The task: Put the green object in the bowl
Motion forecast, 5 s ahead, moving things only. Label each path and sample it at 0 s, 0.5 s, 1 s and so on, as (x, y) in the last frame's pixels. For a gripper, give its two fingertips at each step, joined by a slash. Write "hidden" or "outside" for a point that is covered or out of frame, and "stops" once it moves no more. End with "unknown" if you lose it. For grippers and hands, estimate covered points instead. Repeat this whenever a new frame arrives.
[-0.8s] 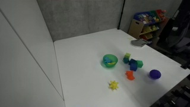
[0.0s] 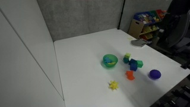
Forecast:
gripper: (167, 37)/(160, 38) (150, 37)/(142, 38) (143, 39)/(135, 40) (141, 43)/(133, 45) (141, 42)/(133, 45) (139, 47)/(132, 50) (136, 52)/(129, 54) (132, 55)/(126, 58) (130, 57)/(124, 60) (128, 59)/(126, 60) (126, 59)/(126, 59)

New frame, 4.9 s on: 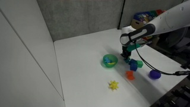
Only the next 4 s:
teal block: (127, 60) (124, 57) (120, 54) (115, 51) (112, 55) (112, 60) stops
gripper: (126, 60)/(126, 60) (125, 57)/(125, 58) (121, 54)/(120, 54) (114, 49)/(114, 49) (112, 50)/(110, 52) (117, 45)/(111, 49) (126, 42)/(119, 46) (136, 41)/(129, 44) (146, 35)/(138, 39)

